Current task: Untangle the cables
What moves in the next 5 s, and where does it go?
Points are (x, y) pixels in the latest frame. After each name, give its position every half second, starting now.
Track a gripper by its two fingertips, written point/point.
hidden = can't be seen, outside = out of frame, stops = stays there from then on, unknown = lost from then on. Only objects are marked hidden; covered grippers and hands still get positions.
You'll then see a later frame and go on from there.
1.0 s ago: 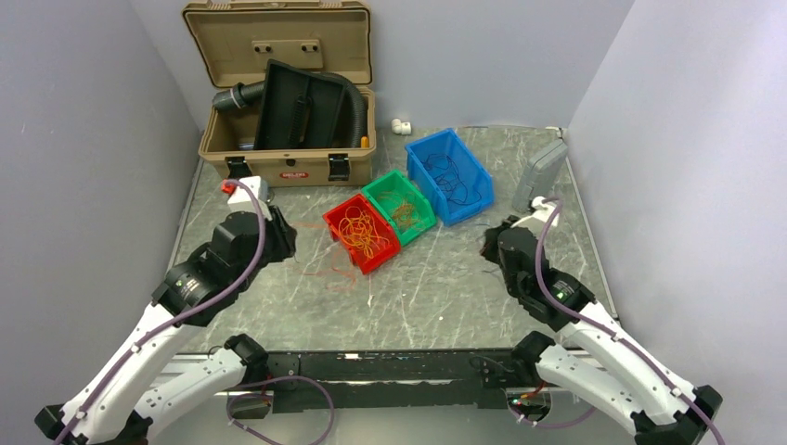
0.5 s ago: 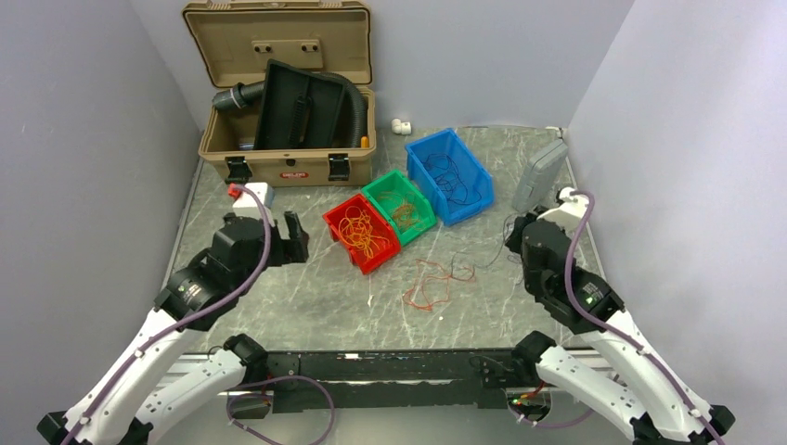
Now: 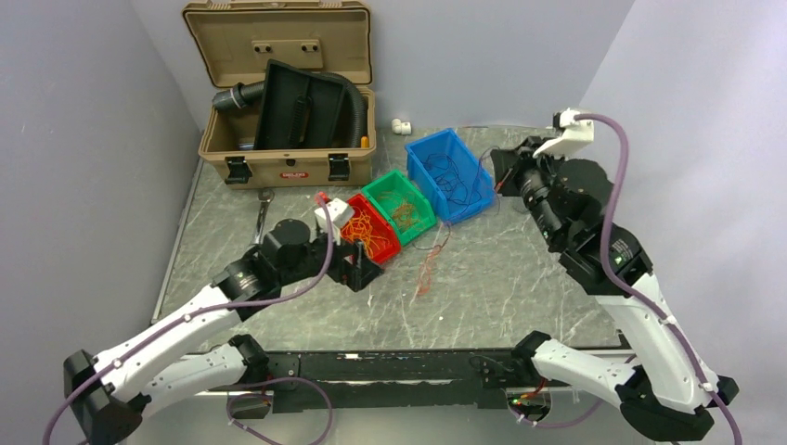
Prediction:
thin orange cable: (429, 263) (461, 250) (479, 236) (501, 255) (499, 233) (465, 201) (403, 203) (304, 226) (296, 226) (295, 211) (300, 210)
thin dark purple cable: (472, 197) (480, 164) (519, 142) (563, 138) (542, 126) (514, 118) (523, 131) (525, 161) (512, 144) (486, 129) (470, 146)
robot's left gripper: (358, 249)/(383, 268) (424, 236)/(446, 257) (468, 252)/(477, 260) (406, 298)/(408, 299) (432, 262)/(453, 283) (460, 237)/(468, 241) (379, 236)/(379, 236) (295, 242)/(295, 242) (285, 231)/(285, 231) (297, 213)/(297, 213) (304, 218)/(304, 218)
robot's right gripper: (495, 150)/(496, 150) (494, 123)/(494, 123) (536, 91)/(536, 91) (596, 66)/(597, 67) (561, 68)/(562, 68) (537, 65)/(538, 65) (573, 82)/(573, 82) (592, 120)/(593, 121) (528, 128)/(528, 129) (505, 89)/(505, 90) (496, 75)/(497, 75)

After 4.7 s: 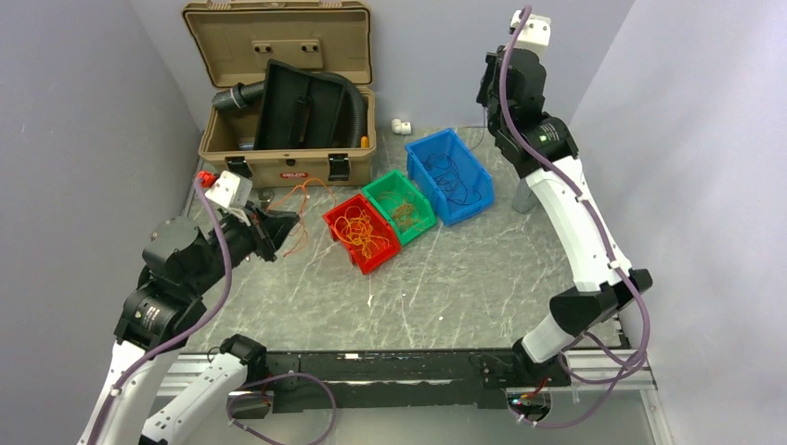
thin orange cable: (299, 209) (301, 212) (307, 213) (325, 204) (361, 181) (385, 180) (391, 196) (396, 200) stops
thin dark purple cable: (476, 136) (465, 155) (455, 171) (451, 179) stops
robot's left gripper: (298, 214)/(298, 214) (308, 219)/(308, 219) (307, 219)/(307, 219) (326, 210)/(326, 210) (362, 198)/(362, 198) (390, 186)/(390, 186) (397, 190)/(397, 190) (394, 197)/(404, 198) (356, 192)/(390, 201) (307, 242)/(340, 252) (259, 231)/(296, 233)
robot's right gripper: (496, 76)/(497, 76) (485, 90)/(486, 91) (464, 134)/(465, 134) (447, 140)/(474, 145) (474, 143)/(508, 149) (485, 142)/(520, 150) (492, 145)/(528, 154) (491, 159)/(525, 169) (478, 205)/(512, 210) (477, 232)/(510, 233) (487, 231)/(523, 231)

